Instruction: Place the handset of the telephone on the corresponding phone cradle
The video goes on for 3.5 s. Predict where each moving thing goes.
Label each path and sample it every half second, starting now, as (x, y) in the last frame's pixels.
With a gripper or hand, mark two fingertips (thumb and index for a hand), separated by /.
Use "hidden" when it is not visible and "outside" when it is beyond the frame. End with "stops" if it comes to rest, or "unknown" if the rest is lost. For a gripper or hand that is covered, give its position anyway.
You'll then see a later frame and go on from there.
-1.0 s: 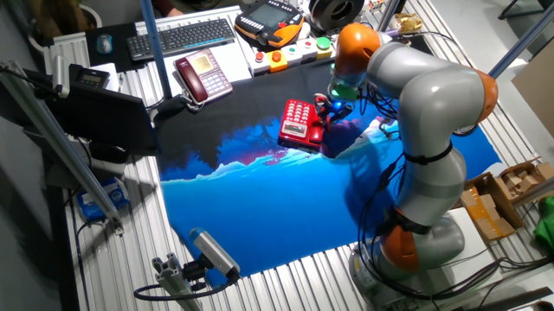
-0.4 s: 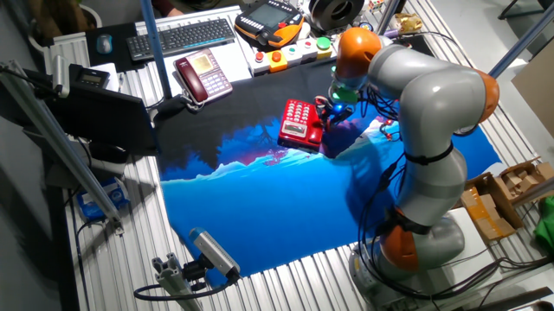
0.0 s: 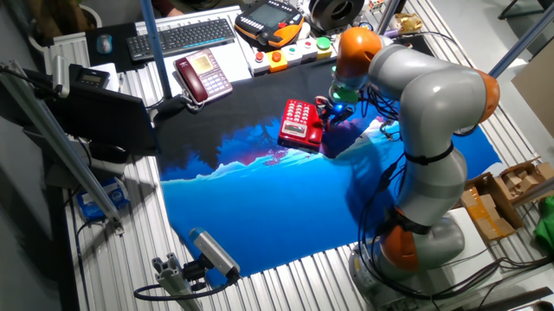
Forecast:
human hand: outside outside outside outside outside (197, 10)/(194, 19) (205, 13)/(204, 22) (214, 15)/(213, 26)
gripper: (323, 123)/(329, 124) (325, 122)/(329, 123) (330, 118)/(330, 118) (330, 116)/(330, 116) (334, 111)/(334, 111) stops

